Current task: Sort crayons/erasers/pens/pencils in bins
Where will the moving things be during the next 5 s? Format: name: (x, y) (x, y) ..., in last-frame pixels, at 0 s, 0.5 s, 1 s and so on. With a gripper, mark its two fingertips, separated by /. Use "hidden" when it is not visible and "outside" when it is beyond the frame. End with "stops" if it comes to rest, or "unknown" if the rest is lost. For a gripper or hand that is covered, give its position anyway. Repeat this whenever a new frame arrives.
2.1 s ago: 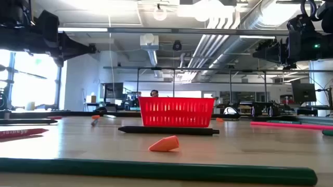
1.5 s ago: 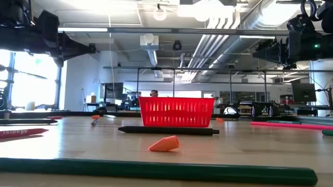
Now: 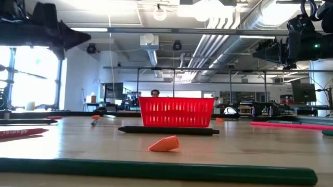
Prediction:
blue pencil: (95, 123) (95, 123) (95, 123) (95, 123) (95, 123) (95, 123) (95, 123) (95, 123) (93, 122) (82, 122) (81, 122)
robot's left gripper: (91, 37)/(91, 37) (91, 24)/(91, 24) (113, 46)/(113, 46) (104, 73)/(104, 73) (100, 98)/(107, 95) (85, 100)/(96, 98) (96, 95)/(108, 91) (87, 113)/(100, 112) (87, 120)/(97, 121) (85, 121)/(88, 121) (86, 120)/(87, 120)

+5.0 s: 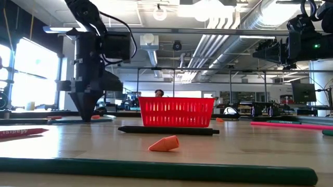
blue pencil: (81, 122) (102, 100) (137, 65) (168, 52) (179, 69) (179, 71) (182, 78) (182, 78) (182, 83) (181, 88) (181, 95)
robot's left gripper: (86, 120)/(87, 120) (102, 102)/(103, 102) (142, 53)/(142, 53) (179, 52)/(180, 52) (181, 67)/(181, 67) (181, 68)/(181, 68) (183, 75)/(184, 75) (184, 75)/(184, 75) (183, 79)/(184, 79) (183, 92)/(183, 91) (183, 94)/(183, 94)

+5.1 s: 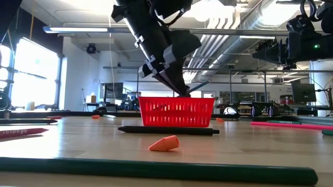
blue pencil: (181, 96) (177, 104) (173, 112) stops
robot's left gripper: (183, 94)/(183, 94) (181, 100)/(182, 100) (170, 98)/(174, 98) (189, 70)/(189, 70) (200, 55)/(200, 55) (206, 25)/(206, 24) (205, 20)/(205, 19) (188, 43)/(188, 43) (161, 41)/(161, 41) (142, 42)/(142, 42) (131, 51)/(131, 51)
robot's right gripper: (252, 57)/(252, 57) (252, 57)/(252, 57) (252, 57)/(252, 57) (252, 57)/(252, 57) (252, 57)/(252, 57) (252, 57)/(252, 57) (252, 57)/(252, 57) (252, 57)/(252, 57) (252, 57)/(252, 57) (252, 56)/(252, 56) (254, 37)/(254, 37)

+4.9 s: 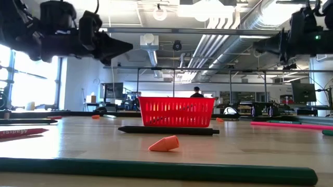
green crayon: (284, 123) (284, 123) (284, 123) (284, 123) (284, 123) (284, 123) (284, 119) (288, 105) (298, 82) hidden hidden
robot's left gripper: (133, 47)/(133, 47) (129, 56)/(129, 56) stops
robot's right gripper: (253, 43)/(253, 43) (249, 51)/(249, 51) (254, 79)/(254, 79) (267, 108)/(273, 108) (271, 121)/(277, 121) (274, 126)/(276, 126) (273, 120)/(274, 120) (276, 106)/(278, 107) (281, 85)/(284, 87) (316, 59)/(320, 61) outside

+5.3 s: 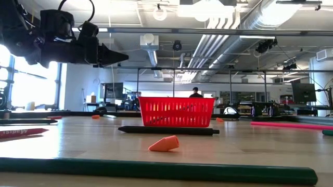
robot's left gripper: (129, 58)/(129, 58) (130, 56)/(130, 56) (130, 56)/(130, 56) (130, 56)/(130, 56) (131, 54)/(131, 54) (136, 61)/(136, 61) (137, 70)/(137, 70) (129, 83)/(129, 83) (111, 99)/(111, 99) (109, 101)/(109, 101) (109, 108)/(109, 109)
robot's right gripper: outside outside outside outside outside (248, 59)/(248, 59) (209, 58)/(209, 58) (207, 55)/(207, 55) stops

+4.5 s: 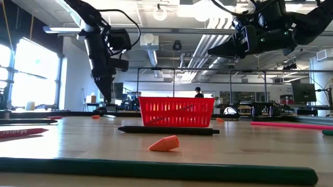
orange cap eraser: (96, 117) (96, 117) (96, 117) (99, 111) (103, 105) (106, 100) (70, 79) (16, 55) hidden hidden hidden
robot's left gripper: (109, 101)/(109, 101) (109, 108)/(109, 109) (99, 115)/(98, 117) (96, 116)/(96, 117) (96, 116)/(96, 117) (110, 97)/(110, 97) (94, 78)/(94, 78) (17, 55)/(17, 55) outside outside outside

